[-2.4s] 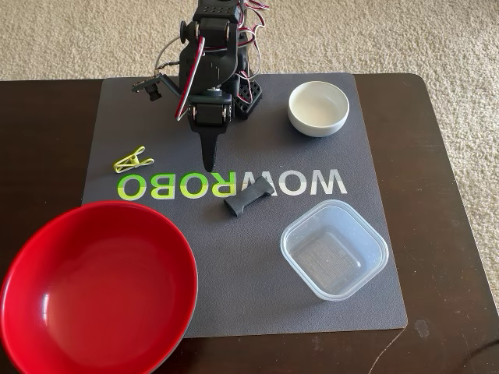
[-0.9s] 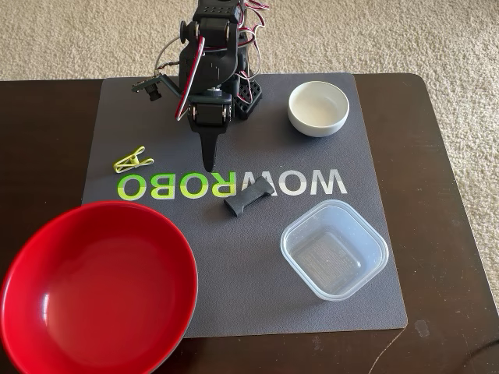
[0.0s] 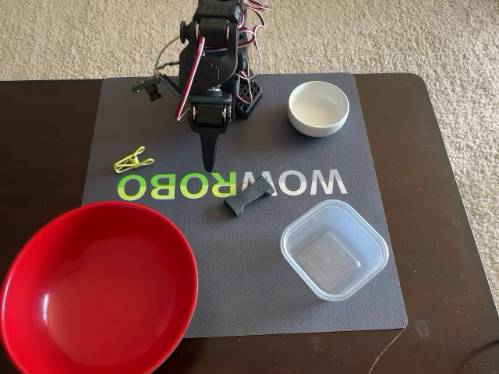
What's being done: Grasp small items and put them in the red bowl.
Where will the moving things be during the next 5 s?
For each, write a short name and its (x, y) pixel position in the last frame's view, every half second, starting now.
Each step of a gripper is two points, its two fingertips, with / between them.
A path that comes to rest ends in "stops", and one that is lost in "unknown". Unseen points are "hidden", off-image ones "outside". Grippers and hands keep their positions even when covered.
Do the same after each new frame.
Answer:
black bone-shaped piece: (249, 196) (249, 196) (249, 196) (249, 196) (249, 196) (249, 196) (251, 199) (251, 199) (238, 187) (229, 192) (77, 236)
black robot gripper: (209, 168)/(209, 171) (216, 168)/(216, 172) (221, 169)/(221, 174) (218, 178)/(229, 189) (216, 170)/(237, 181) (229, 168)/(243, 187) (239, 175)/(251, 195) (245, 189)/(254, 208) (236, 183)/(241, 192) (228, 189)/(230, 196) (73, 231)/(68, 242)

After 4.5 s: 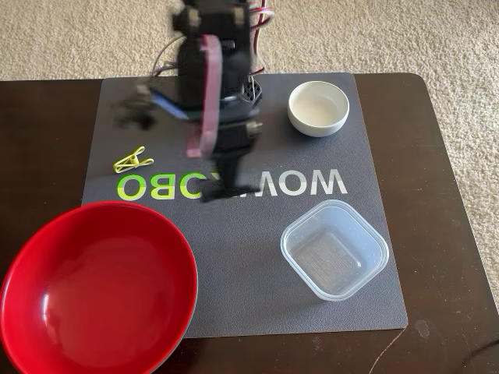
black bone-shaped piece: (229, 192) (77, 236) (94, 259) (112, 283) (119, 292) stops
clear plastic container: (334, 250) (334, 250) (334, 250) (334, 250) (335, 248) (336, 244) (319, 242) (219, 244) (80, 251) (83, 257) (86, 263)
large red bowl: (99, 294) (99, 294) (104, 291) (109, 289) stops
black robot gripper: (228, 189)/(230, 196) (73, 231)/(68, 242) (141, 219)/(152, 241) (208, 208)/(237, 240) (253, 208)/(282, 236) (284, 215)/(301, 231) (292, 215)/(298, 221) (196, 194)/(198, 201) (94, 198)/(95, 204) (144, 172)/(164, 178) (194, 147)/(233, 152)

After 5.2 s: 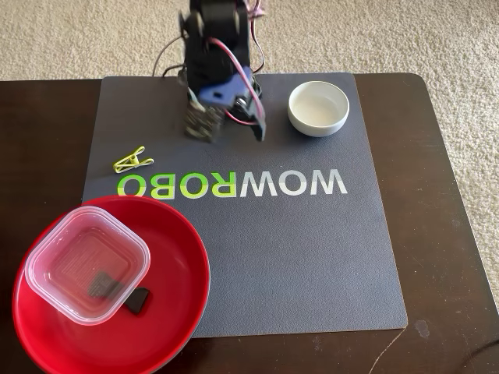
clear plastic container: (87, 265) (87, 265) (87, 265) (87, 265) (87, 265) (87, 265) (87, 265) (87, 265) (87, 265) (108, 268) (128, 272)
small white bowl: (318, 109) (318, 109) (318, 109) (318, 109) (322, 110) (336, 140) (293, 187) (208, 233) (122, 279) (136, 276) (150, 273)
black robot gripper: (214, 137)/(261, 141) (259, 140)/(302, 115) (276, 136)/(307, 109) (295, 136)/(316, 113) (305, 139)/(318, 123) (309, 153)/(319, 144) (267, 182)/(275, 179) (197, 213)/(200, 217) (127, 244)/(126, 255) (143, 212)/(140, 237) (160, 180)/(155, 219)

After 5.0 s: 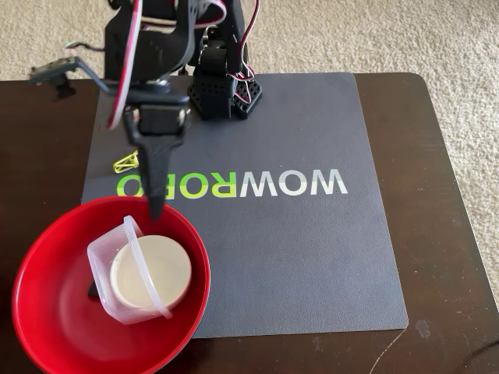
yellow wire clip: (133, 161) (133, 161) (133, 161) (131, 157) (125, 149) (120, 145) (114, 146) (111, 198) (56, 245) (82, 277) (82, 277)
black robot gripper: (160, 180)/(155, 219) (145, 165)/(138, 202) (130, 149)/(120, 184) (121, 142)/(113, 171) (123, 146)/(121, 163) (122, 150)/(123, 160) (116, 152)/(116, 163) (109, 207)/(108, 219) (51, 250)/(47, 261) (64, 256)/(54, 309) (62, 191)/(45, 232)

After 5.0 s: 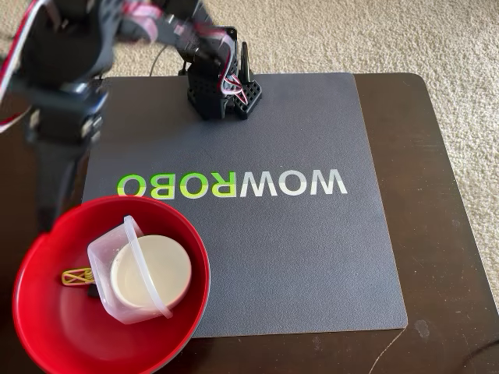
black robot gripper: (62, 191)/(45, 232) (188, 173)/(198, 198) (215, 171)/(226, 183) (206, 173)/(205, 181) (206, 172)/(206, 177) (211, 172)/(211, 177) stops

